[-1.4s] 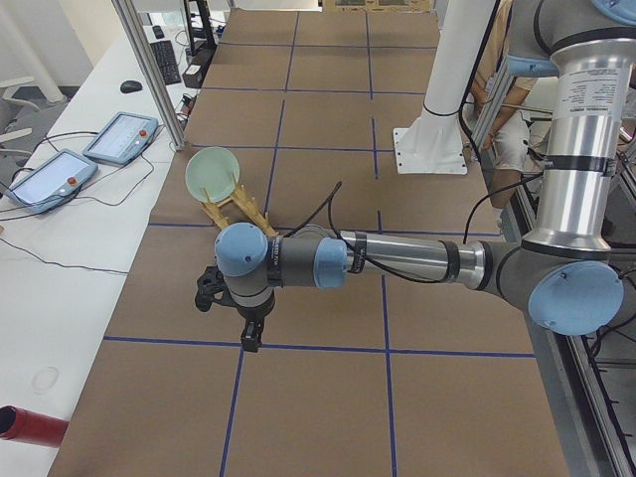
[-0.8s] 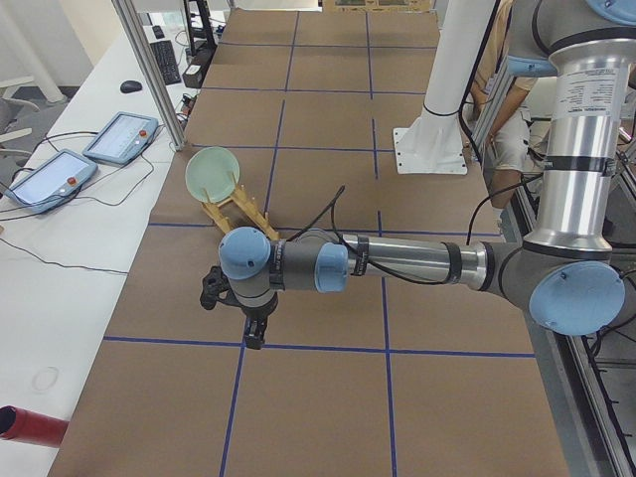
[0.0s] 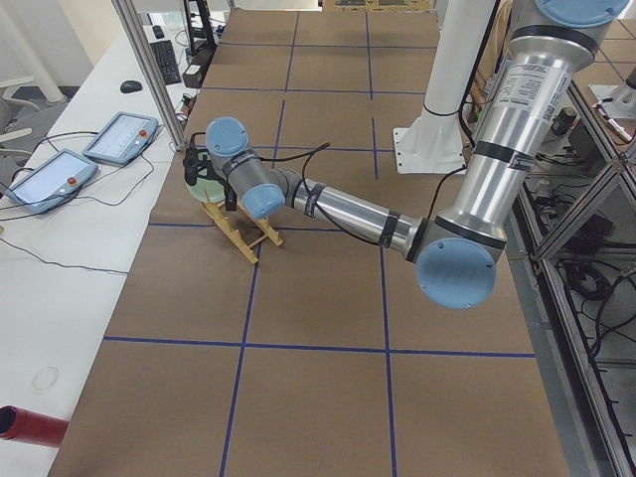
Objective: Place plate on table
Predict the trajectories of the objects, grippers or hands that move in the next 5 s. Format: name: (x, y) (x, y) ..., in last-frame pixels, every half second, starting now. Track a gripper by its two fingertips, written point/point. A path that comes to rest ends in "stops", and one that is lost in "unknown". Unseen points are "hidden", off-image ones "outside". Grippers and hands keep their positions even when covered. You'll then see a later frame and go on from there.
pale green plate: (213, 174) (213, 174) (213, 174) (212, 174) (209, 175) (208, 170) (209, 149) (210, 127) (249, 137) (294, 154) (316, 172)
black robot gripper: (230, 211)/(232, 206) (223, 172)/(222, 164) (220, 171)/(217, 164) (218, 172)/(215, 165) (216, 169)/(214, 164) (215, 160)/(214, 156) (218, 138)/(217, 134) (221, 116)/(220, 112) (252, 119)/(251, 115) (287, 131)/(287, 127) (305, 154)/(305, 150)

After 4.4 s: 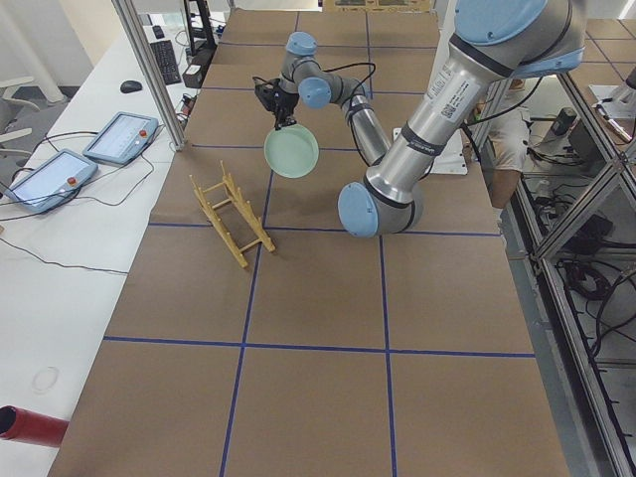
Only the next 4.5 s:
pale green plate: (291, 151) (313, 169) (326, 185) stops
black robot gripper: (284, 128)/(284, 124) (302, 151)/(302, 147) (312, 170)/(312, 165) (275, 159)/(277, 156) (257, 188)/(259, 185) (266, 276)/(268, 271) (274, 363)/(276, 358) (279, 364)/(281, 358) (279, 359)/(281, 353) (279, 356)/(281, 350)

